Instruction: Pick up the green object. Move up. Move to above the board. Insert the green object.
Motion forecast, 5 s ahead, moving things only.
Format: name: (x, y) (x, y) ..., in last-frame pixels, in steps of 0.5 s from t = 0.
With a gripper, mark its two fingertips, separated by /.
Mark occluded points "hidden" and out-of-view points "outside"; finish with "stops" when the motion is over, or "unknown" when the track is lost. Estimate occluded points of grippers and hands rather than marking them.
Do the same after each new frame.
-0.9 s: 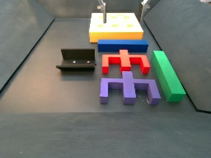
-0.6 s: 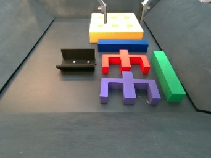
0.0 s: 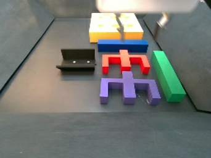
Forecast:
long green block: (168, 76) (168, 76) (168, 76) (168, 76) (167, 75) (166, 75) (165, 75) (165, 73) (164, 71) (163, 69) hidden
gripper: (123, 40)/(154, 40) (140, 54)/(169, 55) (147, 63)/(174, 63) (149, 69)/(175, 69) (149, 74)/(174, 74) (150, 75)/(175, 75) (156, 74)/(167, 74) (155, 73)/(167, 72) (154, 70)/(165, 69) (158, 60)/(170, 60) (172, 24)/(187, 24)

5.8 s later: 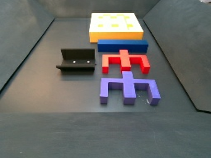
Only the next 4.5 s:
long green block: hidden hidden hidden hidden hidden (124, 4) (124, 11) (124, 17) (124, 19) (123, 20)
gripper: outside outside outside outside outside (119, 4)/(127, 4) (119, 12)/(127, 12) (119, 19)/(127, 19) (118, 19)/(126, 19) (118, 21)/(125, 20)

